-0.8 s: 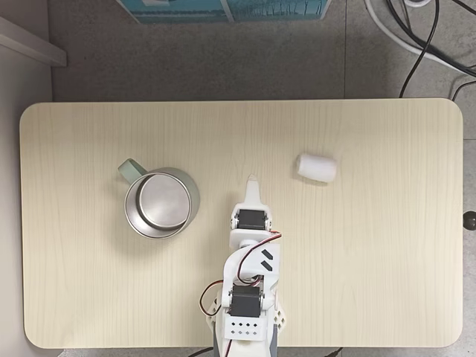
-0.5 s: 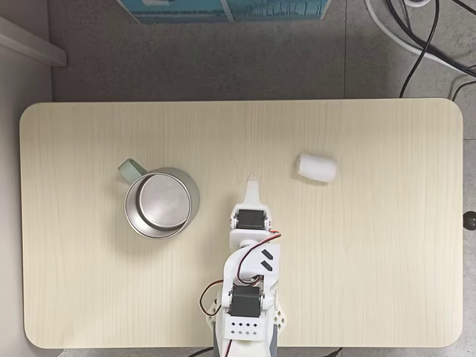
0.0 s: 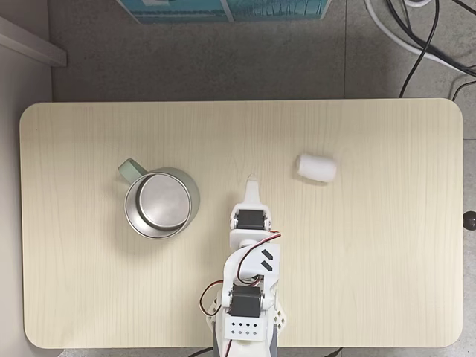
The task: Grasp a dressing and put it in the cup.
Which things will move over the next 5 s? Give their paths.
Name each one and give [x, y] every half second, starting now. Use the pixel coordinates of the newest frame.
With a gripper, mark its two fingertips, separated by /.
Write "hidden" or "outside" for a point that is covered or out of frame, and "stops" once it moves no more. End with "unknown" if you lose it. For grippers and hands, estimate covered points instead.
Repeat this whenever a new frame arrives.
white robot gripper: [253, 180]/[253, 175] [256, 181]/[256, 184] [298, 167]/[297, 170] [316, 167]/[308, 186] [321, 157]/[311, 185] [319, 156]/[310, 183] [306, 157]/[299, 181] [292, 158]/[286, 179] [261, 160]/[260, 178] [168, 191]/[176, 205] [145, 200]/[156, 214]

